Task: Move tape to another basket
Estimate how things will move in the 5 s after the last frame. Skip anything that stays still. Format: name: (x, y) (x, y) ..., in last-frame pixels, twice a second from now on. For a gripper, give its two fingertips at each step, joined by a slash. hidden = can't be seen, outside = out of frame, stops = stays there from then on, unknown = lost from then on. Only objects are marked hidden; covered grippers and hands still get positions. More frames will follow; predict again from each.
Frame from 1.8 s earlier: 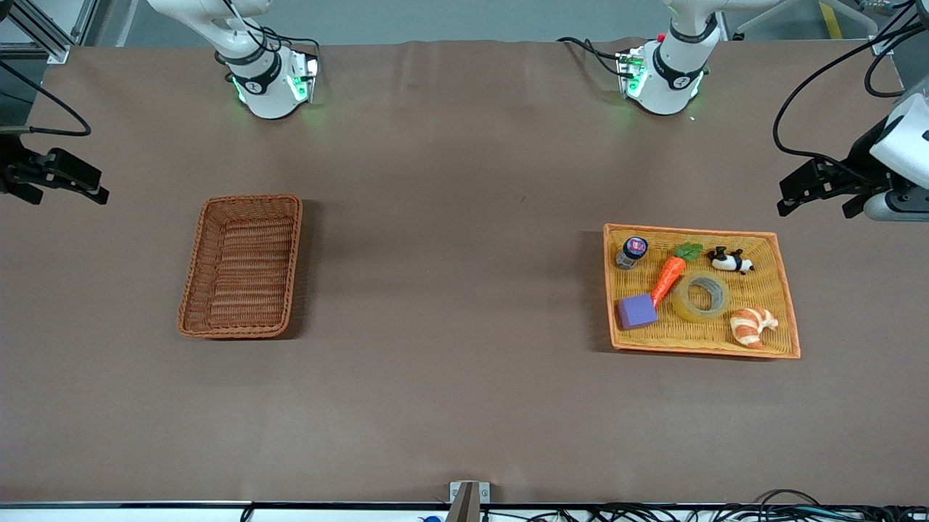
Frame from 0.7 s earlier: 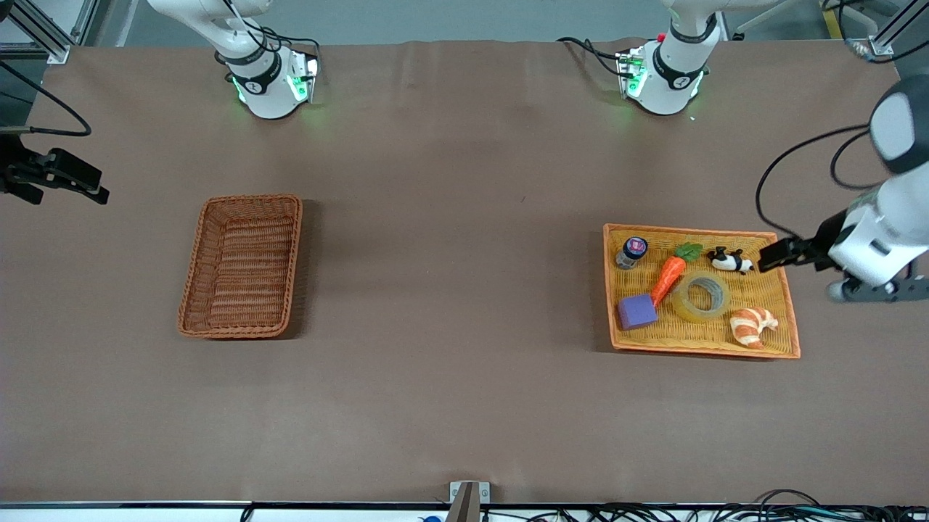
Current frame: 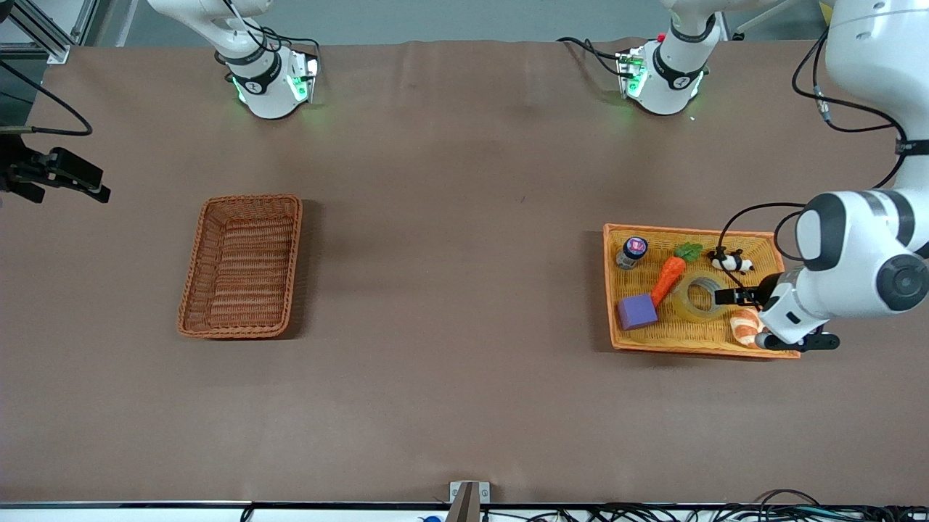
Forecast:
yellowish tape roll: (700, 297) (700, 297) (700, 297) (698, 296) (667, 287) (576, 273) (473, 261) (428, 247) (421, 264) stops
robot's left gripper: (719, 299)/(761, 298) (710, 293)/(751, 295) (697, 294)/(736, 296) (706, 295)/(722, 296) (719, 299)/(730, 299) (593, 271)/(603, 271) (483, 257)/(492, 257) (441, 244)/(449, 245) (425, 253)/(448, 257) (453, 235)/(494, 239) (555, 226)/(606, 228)
robot's right gripper: (44, 197)/(105, 197) (46, 196)/(106, 196) (46, 196)/(107, 196) (47, 196)/(107, 196) (47, 196)/(108, 196) (49, 196)/(110, 196) (50, 196)/(110, 196) (53, 197)/(113, 197) (74, 208)/(133, 206) (143, 226)/(200, 219) (312, 252)/(359, 246)

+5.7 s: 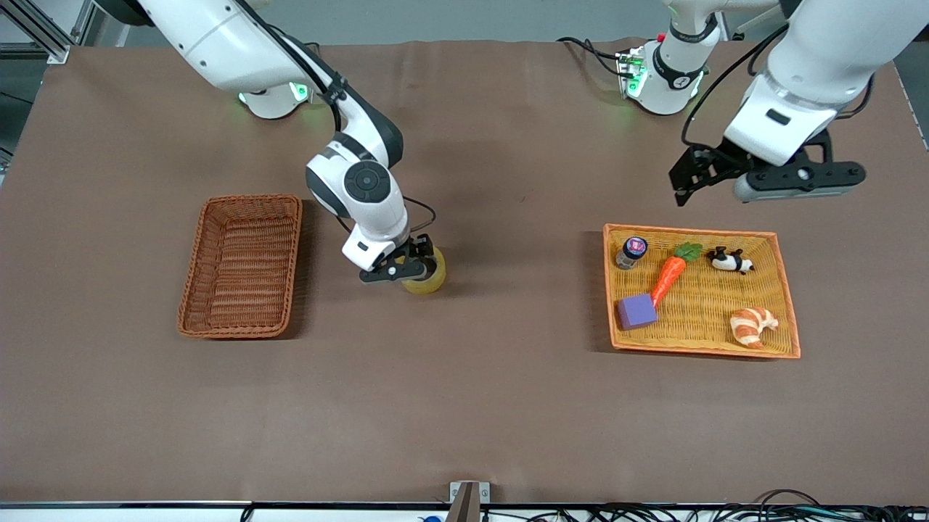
yellowish tape roll: (421, 268) (422, 268) (423, 268) (424, 268) (355, 271) (282, 273) (224, 274) (237, 268) (246, 263) stops
robot's left gripper: (680, 202)/(738, 199) (703, 194)/(762, 191) (703, 194)/(763, 191) (703, 194)/(763, 191) (723, 198)/(783, 195) (745, 200)/(806, 200) (740, 209)/(799, 209) (744, 209)/(804, 207) (733, 203)/(791, 202) (735, 200)/(793, 198) (740, 200)/(797, 197)
robot's right gripper: (381, 265)/(419, 260) (388, 272)/(425, 265) (391, 273)/(421, 265) (398, 271)/(412, 269) (384, 280)/(393, 280) (294, 285)/(305, 284) (187, 282)/(197, 280) (212, 276)/(221, 274) (220, 271)/(229, 269) (214, 273)/(239, 268) (171, 274)/(215, 270)

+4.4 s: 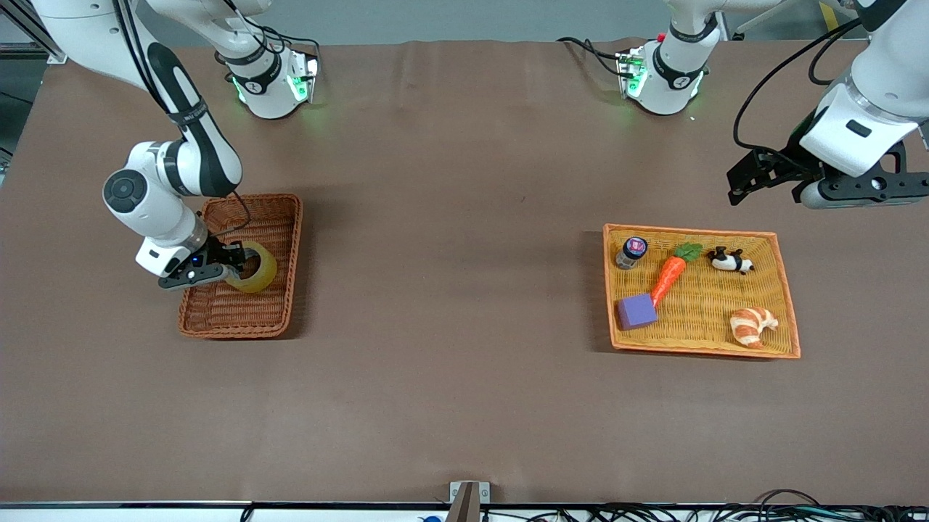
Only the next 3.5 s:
robot's right gripper: (217, 273)/(238, 268) (179, 277)/(221, 271) (117, 239)/(169, 241) (95, 188)/(154, 194) (74, 175)/(135, 177) (56, 176)/(117, 179) (54, 177)/(116, 179) unknown

